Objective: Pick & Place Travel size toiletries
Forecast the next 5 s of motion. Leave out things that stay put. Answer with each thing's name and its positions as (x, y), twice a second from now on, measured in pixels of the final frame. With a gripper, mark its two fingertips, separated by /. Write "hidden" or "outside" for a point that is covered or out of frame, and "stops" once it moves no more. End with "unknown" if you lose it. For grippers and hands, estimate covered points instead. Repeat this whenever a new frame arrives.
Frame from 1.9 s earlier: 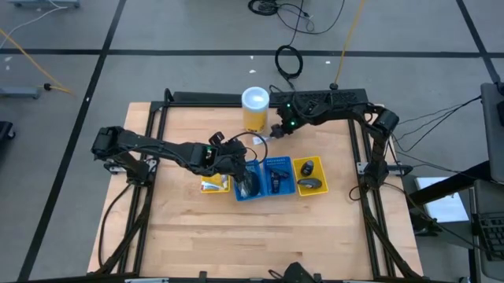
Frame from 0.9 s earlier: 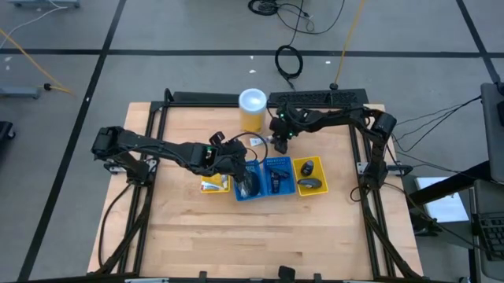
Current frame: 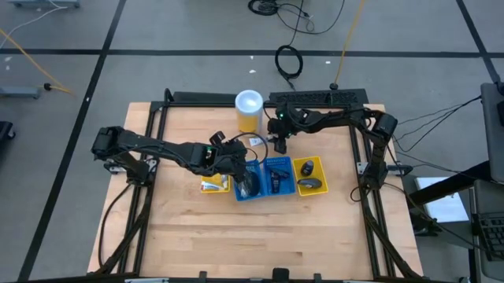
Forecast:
small white toiletry tube: (260, 141) (260, 140) (258, 138) (258, 139) (259, 143) (256, 147) (253, 154) hidden hidden hidden hidden
robot's left gripper: (240, 147)/(245, 154) (240, 147)/(245, 154) (240, 147)/(245, 154) (240, 147)/(245, 155) (240, 147)/(245, 154) (240, 147)/(245, 154) (240, 147)/(245, 154) (240, 150)/(244, 158) (235, 150)/(238, 158) (239, 148)/(241, 155) (240, 157)/(242, 164)
robot's right gripper: (267, 141)/(268, 134) (268, 140)/(268, 138) (267, 140)/(268, 138) (267, 144)/(267, 138) (267, 145)/(267, 139) (272, 144)/(272, 143) (271, 142)/(271, 141) (269, 157)/(269, 155) (267, 161)/(267, 159) (269, 168)/(269, 166) (271, 168)/(270, 166)

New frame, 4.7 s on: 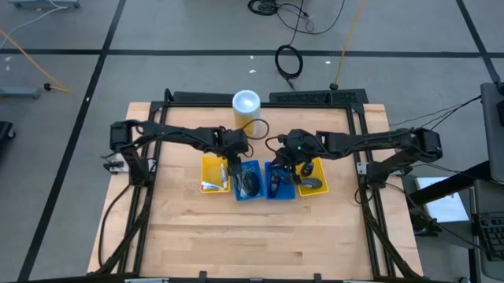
blue basket with bagged cables: (248, 181) (247, 185) (248, 187) (248, 188) (248, 188) (248, 188) (248, 188) (249, 190) (250, 197) stops
robot's left gripper: (239, 152)/(240, 160) (240, 159)/(241, 166) (240, 159)/(240, 160) (243, 155)/(243, 155) (241, 159)/(241, 162) (235, 155)/(235, 163) (242, 158)/(243, 166) (242, 157)/(243, 166) (244, 168)/(244, 176) stops
robot's right gripper: (270, 168)/(270, 165) (271, 168)/(270, 166) (271, 168)/(270, 166) (272, 169)/(271, 166) (274, 170)/(273, 168) (276, 161)/(275, 158) (274, 145)/(275, 143) stops

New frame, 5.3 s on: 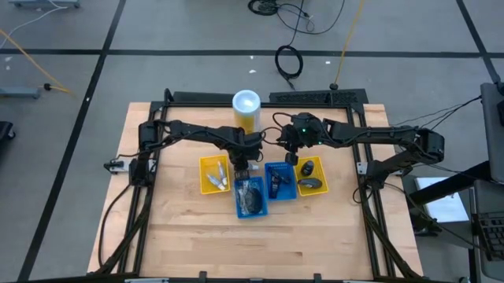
small white toiletry tube: (249, 166) (238, 162) (228, 159) hidden (219, 170) (218, 175) stops
robot's left gripper: (242, 171)/(242, 171) (240, 164)/(240, 164) (219, 162)/(219, 163) (203, 165)/(204, 166) (211, 167)/(211, 168) (210, 161)/(213, 168) (223, 155)/(225, 163) (206, 150)/(208, 157) (198, 151)/(199, 158) stops
robot's right gripper: (275, 144)/(276, 141) (275, 144)/(276, 141) (275, 143)/(276, 140) (275, 143)/(275, 140) (275, 148)/(276, 146) (275, 148)/(275, 145) (289, 151)/(290, 148) (313, 151)/(314, 148) (318, 156)/(318, 154) (315, 168)/(314, 165) (315, 168)/(314, 165)

